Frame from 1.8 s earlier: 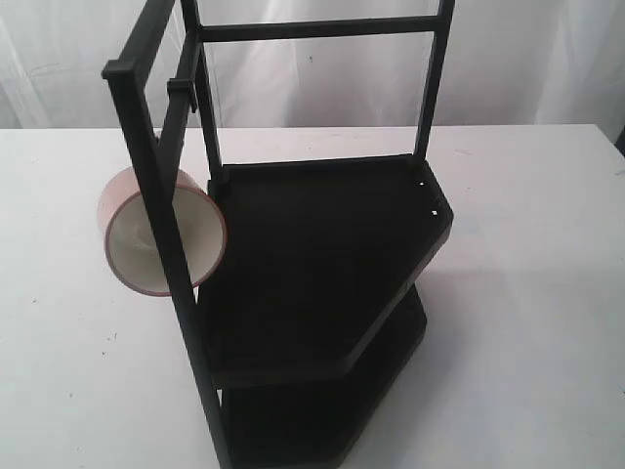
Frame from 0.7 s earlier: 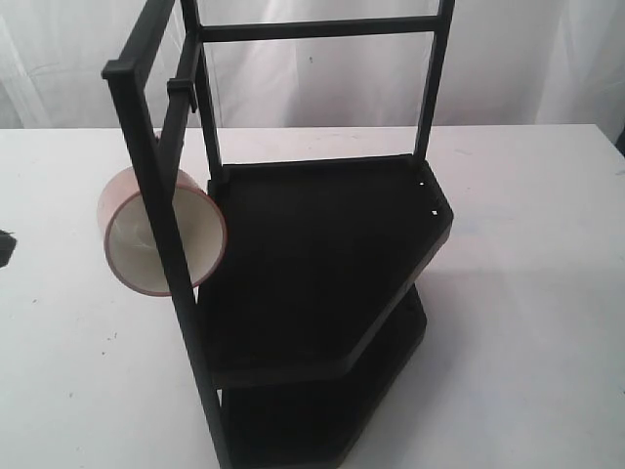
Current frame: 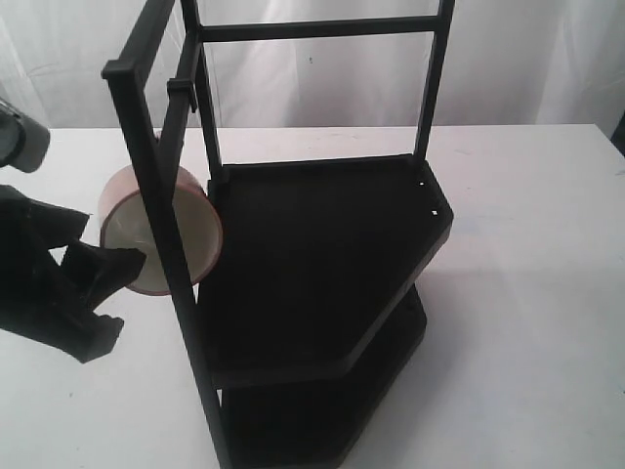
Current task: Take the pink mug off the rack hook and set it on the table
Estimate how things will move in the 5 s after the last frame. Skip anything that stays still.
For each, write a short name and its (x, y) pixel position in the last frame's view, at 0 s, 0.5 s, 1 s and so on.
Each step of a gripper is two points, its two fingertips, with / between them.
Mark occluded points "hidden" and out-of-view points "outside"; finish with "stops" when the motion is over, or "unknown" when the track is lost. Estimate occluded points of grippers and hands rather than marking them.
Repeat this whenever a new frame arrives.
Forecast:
pink mug: (159, 226) (154, 222) (149, 218) (142, 219) (140, 221) (139, 221) (136, 222) (120, 219) (59, 212) (9, 239) (7, 209)
robot's left gripper: (80, 229)/(149, 260) (56, 180)/(131, 211) (45, 157)/(122, 190) (54, 152)/(132, 182) (86, 176)/(159, 206) (91, 199)/(160, 217) (108, 206)/(129, 211) (81, 177)/(103, 182) (3, 171)/(27, 176) outside outside

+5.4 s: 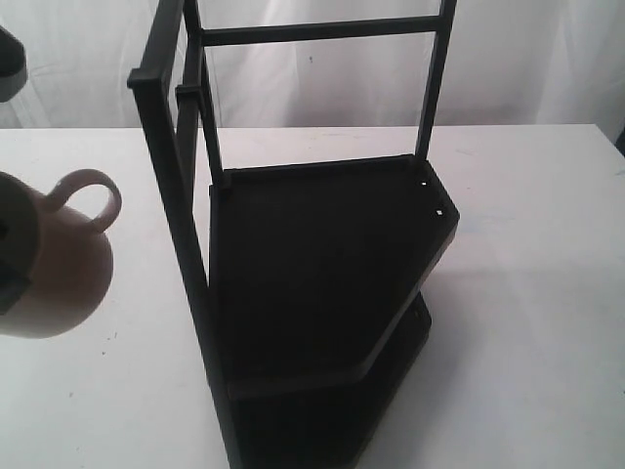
pink mug: (34, 254) (34, 275) (43, 286) (53, 295) (64, 303) (81, 306) (91, 313) (96, 321) (98, 326) stops
robot's left gripper: outside outside (0, 330)/(18, 337) (0, 317)/(18, 321) (26, 302)/(43, 305) (54, 298)/(70, 302) (65, 319)/(80, 322) (69, 324)/(83, 327) (67, 325)/(87, 329) (64, 325)/(91, 330) (64, 322)/(92, 327)

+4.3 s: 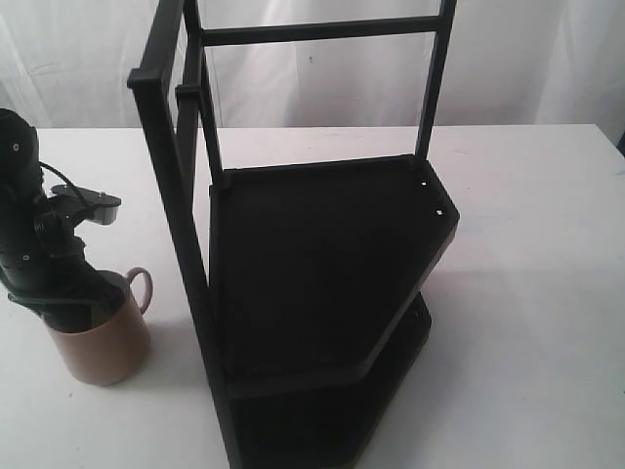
robot's left gripper: (63, 324)/(91, 330) (65, 325)/(92, 330) (63, 312)/(91, 317) (59, 306)/(88, 312) (56, 283)/(86, 288) (67, 236)/(96, 239) (108, 179)/(111, 179) (99, 176)/(102, 177) (90, 148)/(93, 149) (8, 200)/(12, 201) outside

